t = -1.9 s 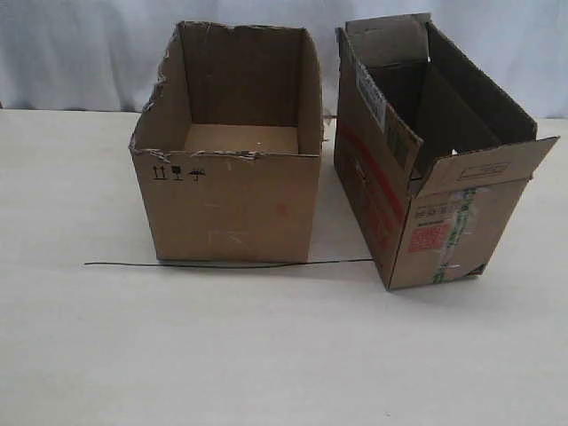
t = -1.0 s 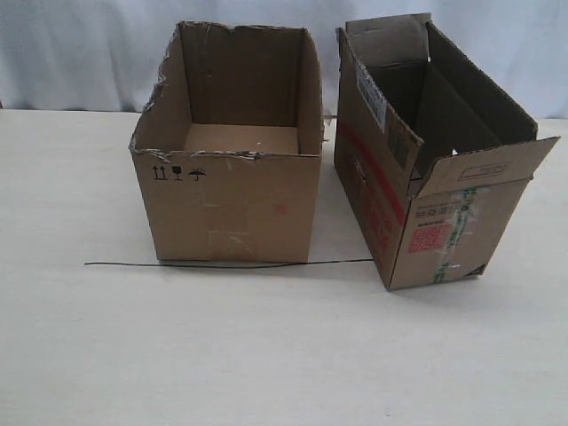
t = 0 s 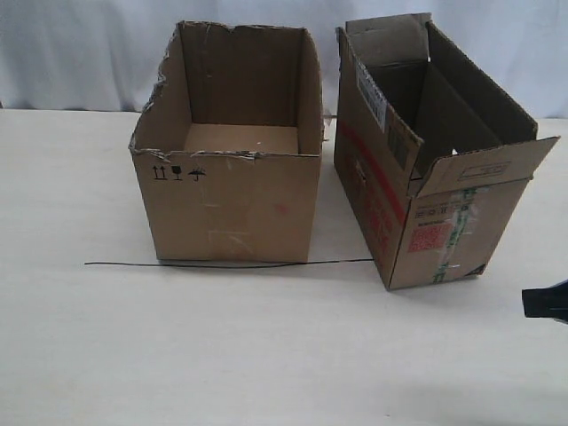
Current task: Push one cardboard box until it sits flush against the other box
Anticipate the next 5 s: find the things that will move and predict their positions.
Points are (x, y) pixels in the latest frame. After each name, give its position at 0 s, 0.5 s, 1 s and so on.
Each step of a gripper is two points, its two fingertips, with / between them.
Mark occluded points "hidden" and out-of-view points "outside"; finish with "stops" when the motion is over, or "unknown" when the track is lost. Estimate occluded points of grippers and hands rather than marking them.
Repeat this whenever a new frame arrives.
narrow cardboard box with red label: (432, 152) (432, 152) (432, 152) (432, 152) (432, 152) (432, 152) (421, 140) (416, 136) (414, 136) stops
robot's right gripper: (547, 306)/(552, 307) (535, 306)/(540, 306) (510, 271)/(514, 272) (480, 265)/(485, 265) (476, 238)/(481, 237) (442, 235)/(446, 234) (409, 204)/(413, 203) (396, 198)/(399, 196) outside outside (484, 166)/(485, 168)

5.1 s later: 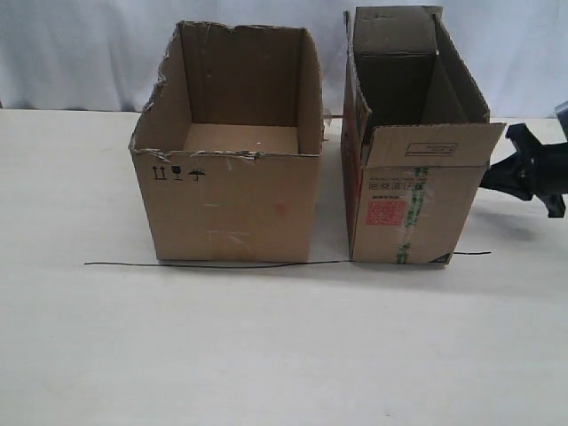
narrow cardboard box with red label: (411, 136) (411, 136) (411, 136) (389, 135) (381, 134) stops
robot's right gripper: (472, 178)/(474, 181) (466, 163)/(467, 165) (453, 158)/(455, 160) (414, 165)/(415, 167) (400, 165)/(401, 167) (399, 162)/(400, 164) (475, 126)/(477, 128) outside (544, 262)/(549, 262) (542, 257)/(546, 257) (552, 249)/(556, 249)

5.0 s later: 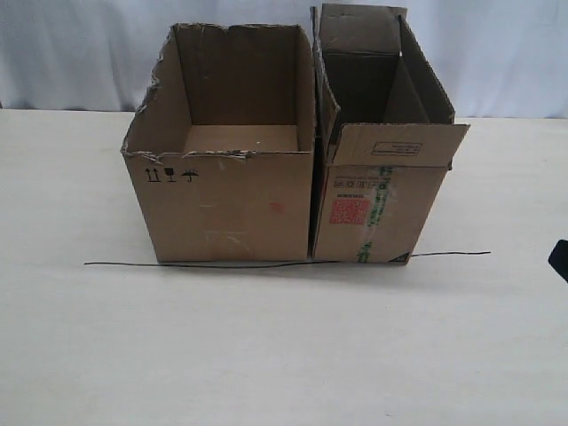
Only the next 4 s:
robot's right gripper: (552, 249)/(556, 249) outside outside outside outside outside outside stops

